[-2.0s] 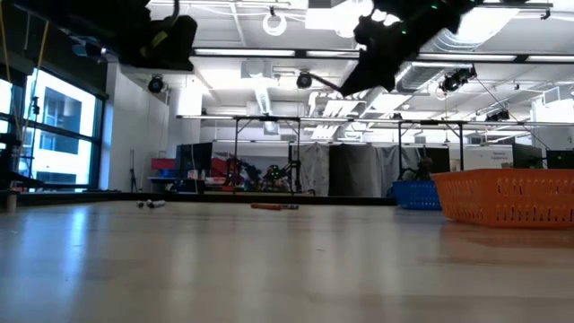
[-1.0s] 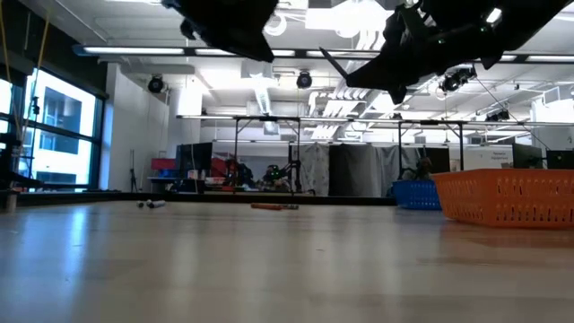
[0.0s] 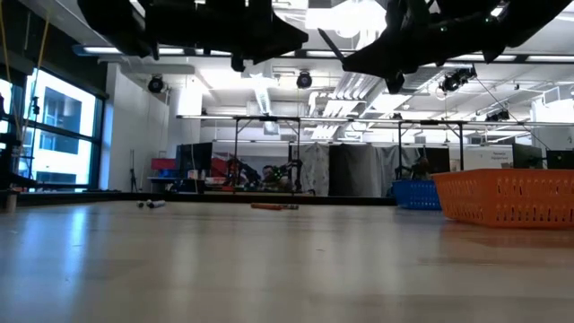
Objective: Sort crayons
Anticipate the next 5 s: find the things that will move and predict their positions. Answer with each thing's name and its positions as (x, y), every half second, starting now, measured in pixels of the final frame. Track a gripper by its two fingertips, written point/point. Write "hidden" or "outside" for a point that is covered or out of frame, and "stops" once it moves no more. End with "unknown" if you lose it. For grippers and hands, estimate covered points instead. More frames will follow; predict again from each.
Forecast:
dark blue crayon: (333, 48) (327, 45) (321, 43) (316, 40) (314, 30) (311, 31) (310, 33) (311, 38) (316, 55) (383, 46) (458, 71)
robot's left gripper: (301, 44)/(306, 39) (306, 40)/(312, 31) (311, 33)/(317, 22) (309, 39)/(316, 28) (312, 36)/(318, 24) (316, 28)/(318, 21) (317, 26)/(317, 25) (317, 29)/(317, 29) (319, 43)/(319, 43) (389, 38)/(390, 37) (469, 41)/(470, 40)
robot's right gripper: (344, 65)/(344, 65) (343, 52)/(343, 52) (329, 60)/(329, 60) (323, 57)/(323, 57) (322, 50)/(322, 50) (314, 60)/(314, 60) (313, 60)/(313, 60) (320, 71)/(320, 82) (393, 102)/(396, 112) (433, 136)/(437, 141) (474, 120)/(480, 121)

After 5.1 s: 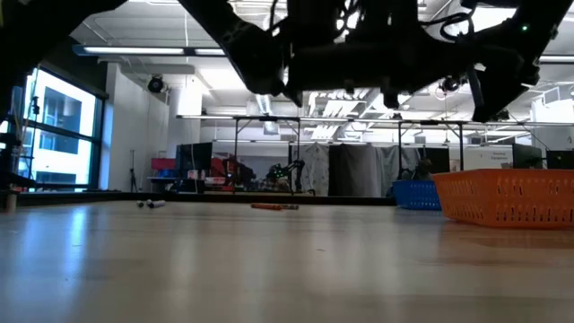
dark blue crayon: (473, 78) (469, 128) hidden hidden hidden hidden hidden hidden hidden hidden hidden
brown crayon: (282, 206) (282, 206) (282, 206) (282, 206) (282, 206) (282, 206) (282, 206) (282, 206) (282, 206) (282, 203) (289, 185)
robot's left gripper: (476, 54)/(476, 53) (478, 116)/(478, 115) (463, 134)/(470, 131) (435, 127)/(440, 125) (317, 179)/(318, 182) (287, 191)/(288, 192) (277, 194)/(278, 194) (274, 197)/(274, 198) (270, 210)/(270, 211) (267, 212)/(267, 212) (284, 190)/(284, 190)
robot's right gripper: (476, 121)/(482, 122) (479, 123)/(485, 123) (477, 122)/(483, 123) (477, 122)/(483, 123) (458, 114)/(464, 116) (453, 112)/(458, 114) (446, 107)/(450, 109) stops

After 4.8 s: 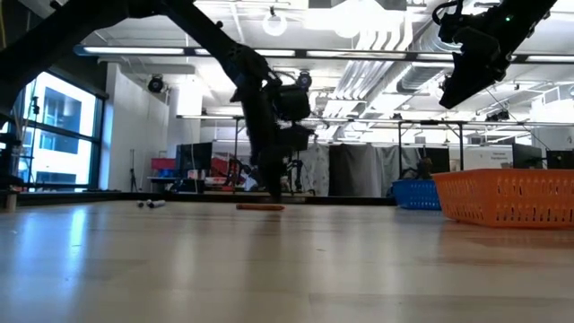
brown crayon: (283, 199) (297, 164) (330, 84) (339, 63) (352, 33) (360, 20) (363, 20) (364, 22) stops
robot's left gripper: (275, 202)/(275, 202) (292, 170)/(292, 170) (324, 92)/(324, 92) (333, 68)/(333, 68) (358, 33)/(358, 33) (359, 24)/(359, 24) (362, 23)/(362, 23) (363, 29)/(363, 29) stops
robot's right gripper: (443, 106)/(447, 108) (442, 105)/(447, 107) (410, 121)/(416, 122) (385, 72)/(386, 79) (390, 41)/(390, 51) (391, 21)/(388, 36) (362, 30)/(360, 43) (362, 31)/(360, 43) (372, 25)/(370, 37) (359, 18)/(357, 30) (356, 19)/(354, 27)

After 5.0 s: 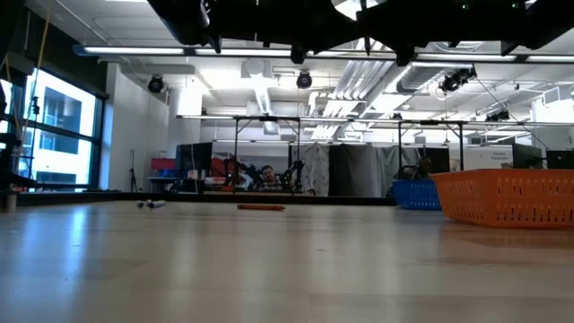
brown crayon: (365, 25) (364, 33) (404, 120) hidden hidden hidden hidden hidden hidden hidden hidden
robot's left gripper: (367, 29)/(367, 29) (363, 36)/(366, 32) (352, 53)/(360, 48) (353, 54)/(362, 49) (353, 57)/(361, 53) (338, 90)/(346, 89) (289, 152)/(293, 152) (269, 168)/(269, 171) (259, 194)/(258, 197) (253, 207)/(253, 209) (249, 212)/(249, 214)
robot's right gripper: (356, 19)/(354, 27) (355, 31)/(355, 32) (396, 120)/(397, 120) (420, 176)/(420, 176) (423, 190)/(426, 190) (412, 158)/(419, 159) (385, 90)/(388, 96) (400, 111)/(403, 116) (400, 109)/(403, 114) (396, 107)/(399, 112) (396, 106)/(399, 111)

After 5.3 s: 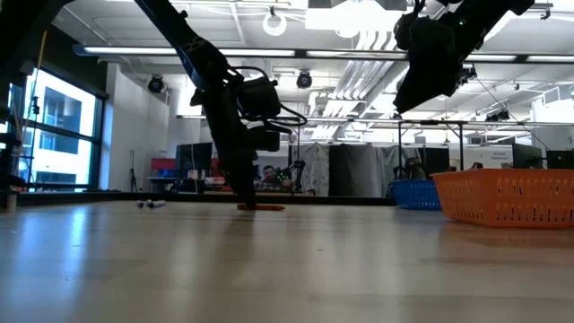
orange crayon: (261, 207) (268, 190) (274, 173) (281, 155) (260, 82) (160, 36) hidden hidden hidden hidden hidden
robot's left gripper: (247, 214)/(247, 215) (245, 215)/(245, 215) (251, 211)/(251, 211) (275, 161)/(276, 161) (276, 82)/(276, 82) (114, 37)/(114, 37) outside outside outside outside outside
robot's right gripper: (396, 106)/(399, 111) (396, 106)/(399, 112) (396, 106)/(399, 111) (398, 111)/(402, 112) (420, 165)/(426, 163) (387, 141)/(392, 143) (380, 134)/(385, 137) stops

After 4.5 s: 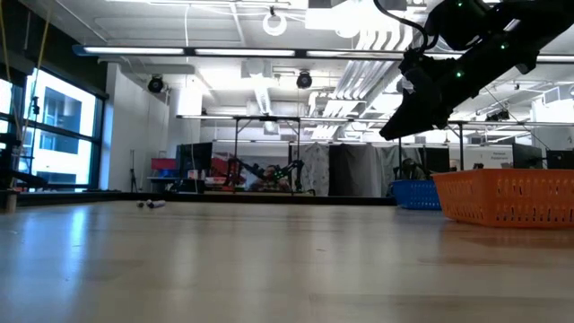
robot's left gripper: outside outside outside outside outside outside outside outside outside (171, 77)/(180, 75) (199, 157)/(207, 157)

